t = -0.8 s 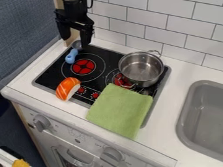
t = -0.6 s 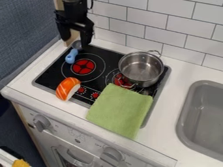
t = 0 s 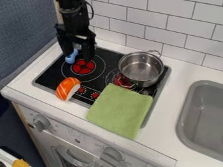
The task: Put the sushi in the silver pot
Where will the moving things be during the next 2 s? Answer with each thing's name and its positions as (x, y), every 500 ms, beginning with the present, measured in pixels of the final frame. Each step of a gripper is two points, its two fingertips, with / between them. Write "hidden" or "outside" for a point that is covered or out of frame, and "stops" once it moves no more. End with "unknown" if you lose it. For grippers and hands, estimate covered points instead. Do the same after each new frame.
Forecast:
orange salmon sushi: (68, 89) (68, 89) (68, 89) (76, 74) (111, 55)
black robot gripper: (68, 56)/(88, 62) (56, 80)/(77, 87) (57, 88)/(77, 95) (68, 72)/(85, 80) (105, 55)/(122, 62)

